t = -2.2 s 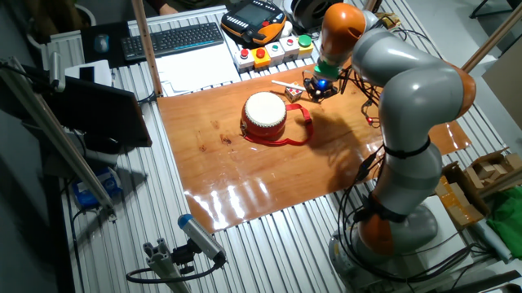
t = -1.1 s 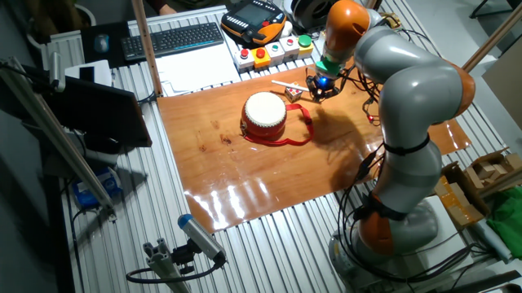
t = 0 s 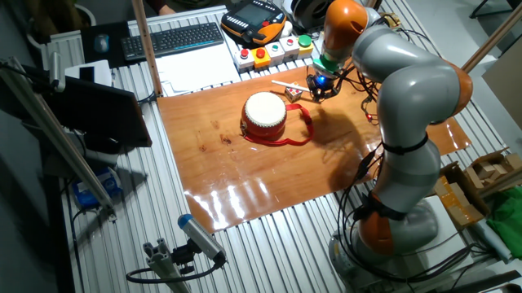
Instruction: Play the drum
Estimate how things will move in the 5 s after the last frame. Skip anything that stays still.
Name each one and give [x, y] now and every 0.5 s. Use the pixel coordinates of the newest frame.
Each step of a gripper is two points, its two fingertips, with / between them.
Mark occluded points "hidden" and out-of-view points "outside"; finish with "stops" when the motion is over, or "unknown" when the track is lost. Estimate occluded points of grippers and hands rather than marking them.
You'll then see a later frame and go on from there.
gripper: [314, 100]/[314, 100] [314, 99]/[314, 99] [316, 98]/[316, 98] [316, 98]/[316, 98] [318, 98]/[318, 98] [317, 96]/[317, 96] [316, 95]/[316, 95] [314, 91]/[316, 98] [313, 88]/[314, 97] stops

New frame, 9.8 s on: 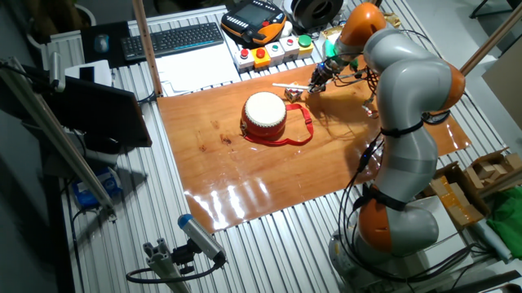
wooden drumstick: [295, 86] [296, 85] [295, 87] [295, 89] [294, 89] [294, 89] [295, 88] [297, 87] [298, 90] [293, 94] [289, 96]

